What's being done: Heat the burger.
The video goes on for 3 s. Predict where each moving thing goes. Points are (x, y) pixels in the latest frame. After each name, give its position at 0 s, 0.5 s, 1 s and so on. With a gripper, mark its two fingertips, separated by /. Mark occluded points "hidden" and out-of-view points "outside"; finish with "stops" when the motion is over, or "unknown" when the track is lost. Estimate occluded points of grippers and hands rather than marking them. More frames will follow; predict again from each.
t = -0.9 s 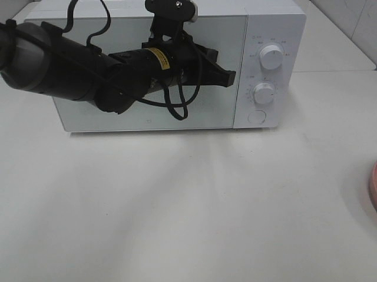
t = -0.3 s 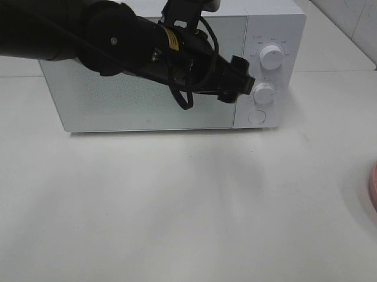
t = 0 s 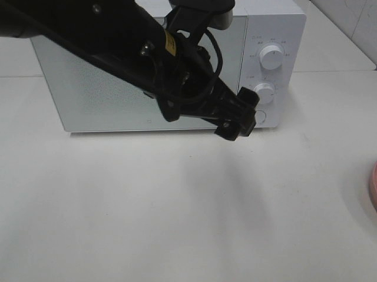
black robot gripper: (245, 133)/(256, 99) (174, 177)/(187, 125) (42, 104)/(39, 47) outside outside outside outside

